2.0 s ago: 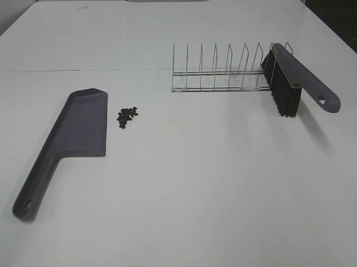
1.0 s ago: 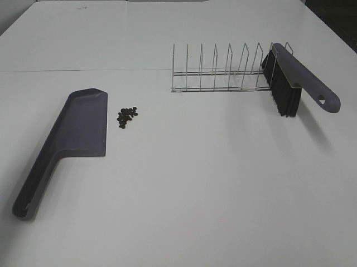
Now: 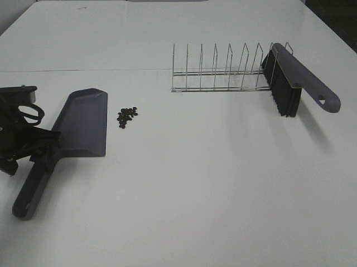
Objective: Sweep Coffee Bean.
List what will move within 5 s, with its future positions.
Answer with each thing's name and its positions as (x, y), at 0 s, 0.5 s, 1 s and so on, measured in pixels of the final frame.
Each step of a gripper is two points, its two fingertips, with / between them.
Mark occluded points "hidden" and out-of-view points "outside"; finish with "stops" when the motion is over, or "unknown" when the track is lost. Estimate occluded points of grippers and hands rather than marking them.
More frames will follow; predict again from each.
dark purple dustpan: (67, 142) (66, 142) (65, 139) (60, 119) (60, 119) (60, 120) (60, 120) (60, 120) (60, 120) (60, 121) (61, 127)
purple hand brush with black bristles: (295, 80) (295, 80) (295, 80) (295, 80) (295, 80) (295, 80) (295, 80) (297, 74) (300, 67) (306, 49) (295, 48)
left gripper: (12, 175)/(50, 172) (21, 181)/(49, 180) (27, 175)/(48, 176) (22, 157)/(45, 157) (22, 157)/(45, 158) (22, 157)/(45, 159) (22, 157)/(45, 159) (22, 158)/(45, 159) (22, 158)/(45, 159) (22, 158)/(44, 159) (19, 163)/(42, 165)
right gripper: outside outside outside outside outside (310, 14)/(342, 11) (287, 35)/(319, 32) (286, 45)/(314, 41) (286, 55)/(310, 50) (290, 47)/(312, 42) (278, 47)/(301, 40)

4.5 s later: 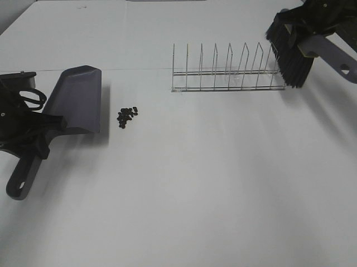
dark purple dustpan: (60, 120) (61, 126) (61, 133) (64, 138) (69, 144) (71, 146) stops
purple hand brush with black bristles: (306, 49) (295, 48) (284, 47) (257, 65) (220, 97) (184, 112) (141, 123) (134, 90) (162, 42) (245, 34) (319, 54)
dark coffee beans: (127, 116) (127, 116) (127, 116) (127, 116) (127, 116) (127, 116) (102, 127) (80, 137) (75, 140) stops
left gripper: (22, 158)/(45, 159) (20, 163)/(42, 164) (17, 168)/(39, 169) (20, 173)/(42, 175) (29, 179)/(50, 182) (32, 181)/(53, 184) stops
right gripper: (291, 47)/(312, 42) (279, 47)/(301, 40) (266, 46)/(291, 37) (239, 66)/(261, 57) (201, 98)/(220, 91) (163, 113)/(181, 107) (120, 125)/(139, 119) (115, 95)/(135, 88) (139, 37)/(160, 31) (223, 36)/(244, 28) (308, 56)/(330, 48)

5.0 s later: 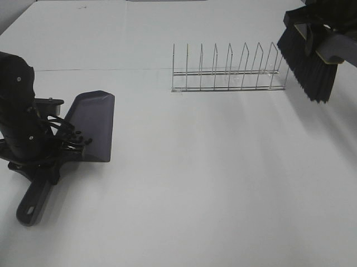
dark purple dustpan: (71, 146) (71, 146) (73, 146) (73, 146) (73, 146) (82, 140) (103, 139) (113, 140) stops
purple hand brush with black bristles: (319, 54) (320, 85) (308, 81) (303, 80) (297, 80) stops
dark coffee beans: (75, 140) (75, 140) (76, 140) (76, 140) (76, 140) (84, 134) (104, 134) (113, 135) stops
left gripper: (32, 181)/(54, 185) (32, 181)/(54, 185) (33, 181)/(55, 185) (33, 182)/(55, 185) (33, 182)/(55, 185) (44, 176)/(66, 178) (66, 172)/(88, 174) (72, 161)/(107, 161) (24, 111)/(72, 115) outside outside
right gripper: (308, 56)/(330, 48) (307, 87)/(328, 79) (296, 81)/(316, 75) (289, 79)/(309, 73) (282, 78)/(303, 72) (279, 80)/(315, 72) (281, 85)/(318, 76) (284, 86)/(321, 78) (293, 55)/(333, 51) (323, 84)/(353, 81) outside

